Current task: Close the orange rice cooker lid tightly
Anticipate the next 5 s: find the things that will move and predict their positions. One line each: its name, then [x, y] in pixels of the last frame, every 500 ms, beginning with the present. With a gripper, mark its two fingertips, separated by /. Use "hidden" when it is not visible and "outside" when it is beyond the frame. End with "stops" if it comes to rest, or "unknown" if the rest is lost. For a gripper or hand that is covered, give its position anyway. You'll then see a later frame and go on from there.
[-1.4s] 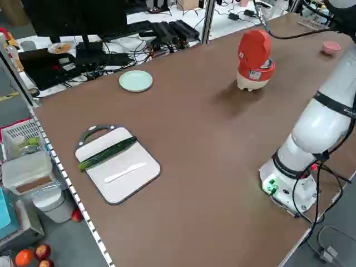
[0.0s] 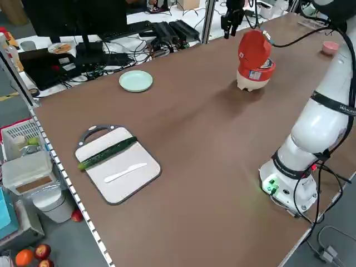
orange rice cooker lid: [255, 49] [257, 50] [259, 51] [260, 54] [260, 57] stops
left gripper: [226, 38]/[233, 36] [243, 42]/[247, 39] [259, 45]/[262, 42] [265, 50]/[267, 46] [264, 56]/[266, 52] [259, 46]/[263, 42] [239, 35]/[246, 32] [214, 26]/[227, 22] [200, 20]/[215, 17] outside outside
right gripper: outside outside [280, 17]/[293, 22] [274, 28]/[287, 35] [264, 47]/[277, 56] [262, 55]/[275, 64] [263, 58]/[275, 67] [263, 61]/[275, 70] stops

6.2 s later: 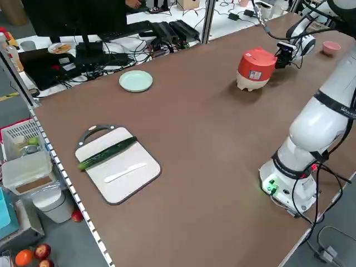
right gripper: [260, 63]/[271, 72] [259, 63]/[271, 72] [259, 62]/[271, 71] [259, 58]/[271, 67] [260, 51]/[272, 60] [261, 44]/[272, 53] [262, 40]/[273, 47] [262, 37]/[274, 42] [263, 28]/[273, 32] [265, 18]/[272, 22] outside

